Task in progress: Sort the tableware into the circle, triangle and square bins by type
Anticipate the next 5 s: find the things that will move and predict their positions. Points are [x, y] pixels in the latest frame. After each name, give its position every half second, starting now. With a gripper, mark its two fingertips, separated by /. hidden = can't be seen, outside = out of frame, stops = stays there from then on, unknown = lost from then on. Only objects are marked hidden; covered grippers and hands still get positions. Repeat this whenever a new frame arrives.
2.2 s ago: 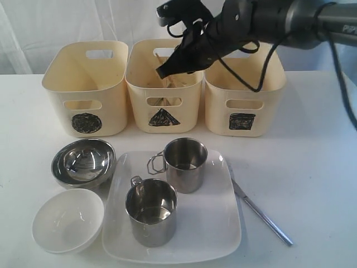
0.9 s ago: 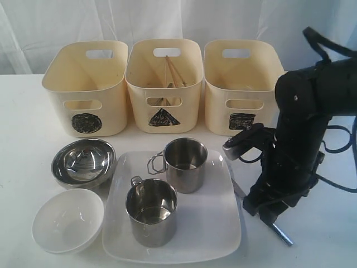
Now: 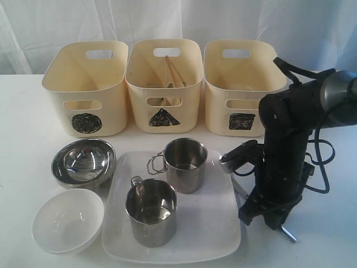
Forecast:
steel table knife: [259, 207] [259, 205] [258, 206] [258, 207] [257, 207] [256, 206] [255, 200] [254, 200] [260, 197] [264, 187] [253, 135]
right gripper: [272, 228]/[282, 222] [274, 232]/[283, 227] [271, 231]/[281, 225] [268, 229]/[278, 222] [264, 227]/[276, 220] [266, 227]/[277, 222] [267, 226]/[275, 223] [267, 227]/[275, 225] [272, 226]/[280, 223] [275, 216]/[284, 213] [263, 166]/[271, 163]

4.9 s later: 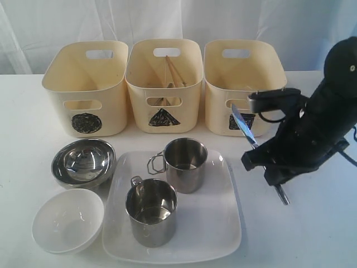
steel table knife: [259, 154] [228, 58] [194, 29] [171, 55] [166, 99] stops
right gripper: [271, 184]/[278, 181] [233, 94]/[241, 93] [196, 66]/[203, 66] [175, 62]/[187, 63] [183, 84]/[199, 83] [214, 130]/[222, 116] [257, 162]/[255, 127] [292, 188]/[282, 136] [297, 190]/[289, 137] [302, 193]/[295, 137] [304, 195]/[299, 139]

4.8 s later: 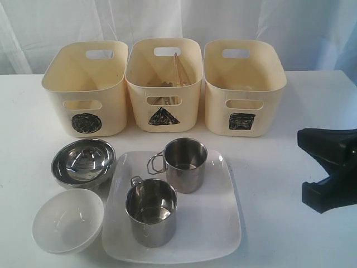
steel bowl: [84, 164] [85, 162] [86, 161] [86, 160] [93, 132] [76, 35] [87, 54] [86, 74] [84, 94] [84, 102] [84, 102]
left gripper: outside outside outside [69, 173]/[73, 167] [75, 149]/[79, 140] [55, 54]/[60, 46] [69, 67]/[74, 60] [67, 107]/[73, 100] [65, 147]/[71, 140] [65, 179]/[72, 171] [60, 204]/[67, 196]
right gripper: [305, 194]/[299, 138] [304, 197]/[298, 141] [303, 200]/[297, 145] [302, 203]/[296, 149] [302, 203]/[296, 149] [302, 203]/[296, 149] [302, 203]/[296, 149] [302, 205]/[296, 150] stops

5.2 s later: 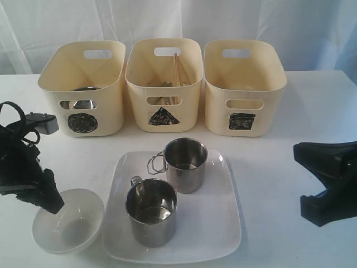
white bowl: [68, 221] [69, 213] [70, 165] [68, 51] [77, 70] [78, 88] [78, 99] hidden hidden hidden [78, 99]
left gripper: [54, 213]/[62, 205] [53, 217]/[61, 210] [51, 168]/[60, 160] [49, 56]/[62, 41] [59, 71]/[72, 55] [67, 66]/[75, 55] [78, 80]/[84, 74] [94, 125]/[101, 119] [110, 170]/[119, 165] [107, 175]/[119, 161] [115, 181]/[134, 160]

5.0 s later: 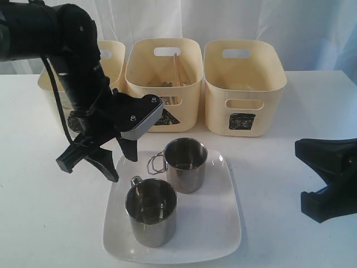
white bowl: [78, 99] [78, 99] [78, 99] [78, 99] [78, 99] [78, 99] [78, 99] [78, 99] [78, 99] [82, 94] [91, 86]
steel mug: [151, 212] [151, 212] [151, 212] [155, 201] [159, 188] [164, 175] [150, 102] [126, 72] [101, 56] [95, 63] [104, 77]
left gripper: [115, 181]/[134, 160] [122, 184]/[141, 164] [125, 198]/[142, 179] [128, 191]/[142, 175] [132, 177]/[143, 167] [136, 164]/[144, 159] [125, 103]/[129, 98] [106, 82]/[109, 78] [86, 75]/[89, 70] [86, 76]/[88, 71] [96, 89]/[99, 83]

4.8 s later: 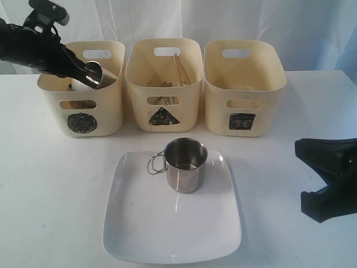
steel bowl: hidden [93, 84] hidden hidden hidden hidden [91, 86] [91, 86] [91, 86] [90, 86] [83, 85]
white bowl: [86, 88] [98, 82] [98, 82] [98, 82] [98, 82] [98, 82] [97, 83] [96, 84] [96, 84] [95, 83] [88, 82]
steel mug: [99, 76] [110, 77] hidden hidden [110, 77] stops
steel mug: [184, 165] [184, 165] [184, 165] [184, 165] [184, 165] [183, 166] [167, 98] [138, 58] [107, 67] [82, 79] [80, 103]
left gripper: [94, 81]/[95, 75] [99, 102]/[105, 94] [126, 140]/[131, 123] [142, 156]/[145, 138] [156, 170]/[158, 153] [158, 164]/[160, 154] [140, 97]/[143, 90] [111, 64]/[114, 58] [81, 79]/[85, 70] [57, 89]/[62, 79] [50, 77]/[59, 65]
right gripper: [302, 203]/[296, 149] [302, 203]/[296, 149] [302, 203]/[296, 149] [303, 202]/[297, 148] [303, 201]/[297, 146] [303, 199]/[298, 144] [303, 198]/[298, 143] [304, 196]/[299, 141] [304, 194]/[300, 139] stops

